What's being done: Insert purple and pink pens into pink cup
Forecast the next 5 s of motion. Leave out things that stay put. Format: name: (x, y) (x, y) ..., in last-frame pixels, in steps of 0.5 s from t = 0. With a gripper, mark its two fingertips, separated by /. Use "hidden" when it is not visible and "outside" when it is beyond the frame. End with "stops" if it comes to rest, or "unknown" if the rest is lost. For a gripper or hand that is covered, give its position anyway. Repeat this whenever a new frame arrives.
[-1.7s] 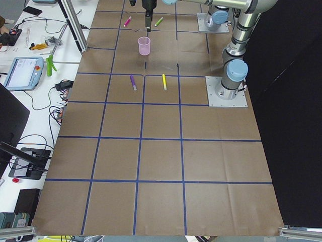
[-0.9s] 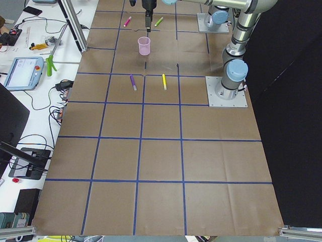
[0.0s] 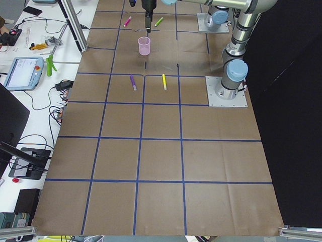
robot's left gripper: (149, 32)/(151, 23) (147, 33)/(152, 24) (144, 38)/(155, 33) (145, 47)/(158, 44) (143, 57)/(156, 54) (134, 64)/(147, 62) (126, 70)/(138, 67) (125, 75)/(137, 72) (126, 78)/(137, 75) (127, 79)/(137, 76) (130, 79)/(134, 78)
robot's right gripper: outside outside outside outside outside (135, 1)/(125, 1) (133, 13)/(123, 12) (131, 20)/(122, 19) (132, 22)/(123, 20) stops

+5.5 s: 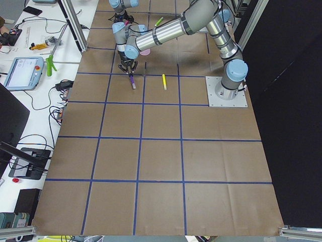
purple pen: (132, 81) (134, 68) (136, 54) (138, 42) (140, 38) (141, 35) (142, 38) (143, 43) stops
pink pen: (127, 21) (127, 21) (127, 21) (127, 21) (126, 19) (125, 16) (122, 6) hidden hidden hidden hidden
robot's left gripper: (130, 77)/(132, 76) (130, 73)/(132, 72) (131, 58)/(134, 57) (136, 35)/(138, 34) (138, 25)/(141, 24) (139, 27)/(141, 27) (140, 30)/(143, 29) (137, 29)/(148, 27) (141, 27)/(154, 23) (148, 26)/(159, 19) (152, 27)/(157, 17)
robot's right gripper: (132, 24)/(123, 21) (132, 24)/(123, 21) (131, 24)/(125, 22) (130, 23)/(126, 22) (129, 23)/(127, 22) (127, 18)/(126, 18) (126, 7)/(124, 6) outside outside outside (146, 3)/(144, 3)

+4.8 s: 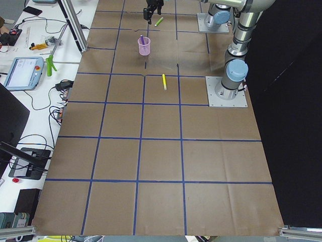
pink pen: hidden hidden (139, 29) (140, 33) (142, 39) (143, 44) stops
robot's left gripper: (150, 24)/(159, 15) (152, 29)/(155, 20) (155, 34)/(156, 24) stops
robot's right gripper: (149, 1)/outside (143, 7)/(141, 7) (138, 26)/(135, 25) (146, 38)/(144, 37) (145, 41)/(143, 40) (146, 42)/(139, 38) (144, 31)/(135, 24) (147, 12)/(141, 6) outside outside outside

